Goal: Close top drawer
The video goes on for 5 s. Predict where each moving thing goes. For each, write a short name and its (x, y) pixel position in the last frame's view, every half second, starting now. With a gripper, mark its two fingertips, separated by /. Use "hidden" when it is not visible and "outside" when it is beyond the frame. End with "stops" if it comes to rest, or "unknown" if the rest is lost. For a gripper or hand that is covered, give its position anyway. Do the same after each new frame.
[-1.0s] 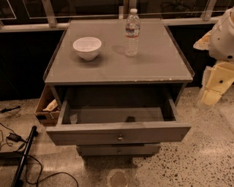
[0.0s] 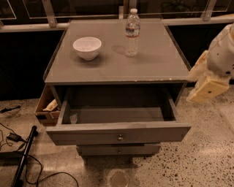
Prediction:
gray drawer with metal knob: (119, 119) (119, 119) (119, 119) (119, 119) (119, 119) (119, 119) (119, 119) (119, 119) (119, 119) (119, 118) (118, 114)
robot gripper: (187, 99)/(187, 79) (181, 112)/(180, 105) (171, 123)/(170, 120) (164, 129)/(163, 126) (163, 134)/(162, 131) (160, 141)/(159, 138) (156, 145)/(155, 142) (154, 143)/(153, 139) (152, 140)/(151, 137) (150, 137)/(150, 133) (149, 132)/(150, 128)

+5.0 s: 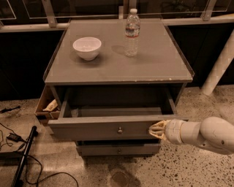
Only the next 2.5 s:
gray drawer with metal knob: (118, 114) (118, 109) (118, 106) (118, 103) stops
robot gripper: (149, 132)/(150, 128) (146, 125)/(147, 122) (143, 120)/(143, 117) (140, 116)/(140, 113) (139, 115)/(139, 111) (140, 119)/(140, 116)

